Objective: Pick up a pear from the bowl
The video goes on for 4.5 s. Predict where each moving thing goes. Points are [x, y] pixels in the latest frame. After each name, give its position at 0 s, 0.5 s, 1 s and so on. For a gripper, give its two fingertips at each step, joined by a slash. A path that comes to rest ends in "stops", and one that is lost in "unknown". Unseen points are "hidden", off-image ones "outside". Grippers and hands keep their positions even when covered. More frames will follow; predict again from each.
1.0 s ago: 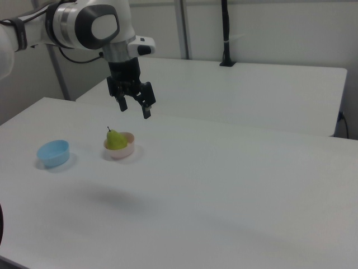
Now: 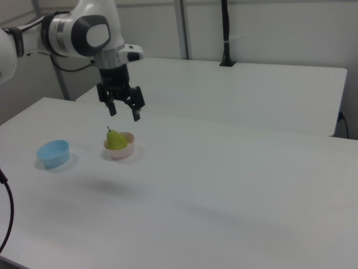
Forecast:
green pear: [116, 141] [116, 141] [118, 141] [121, 142] [122, 141] [122, 139] [127, 140] [139, 146] [149, 156] [151, 174]
gripper: [137, 120]/[115, 115] [124, 122]/[104, 119] [120, 135]/[101, 133] [130, 140]/[113, 139] [132, 141]/[117, 141] [131, 142]/[118, 142] [128, 127]/[115, 126] [148, 130]/[133, 127] [160, 161]/[145, 159] [161, 171]/[145, 169]

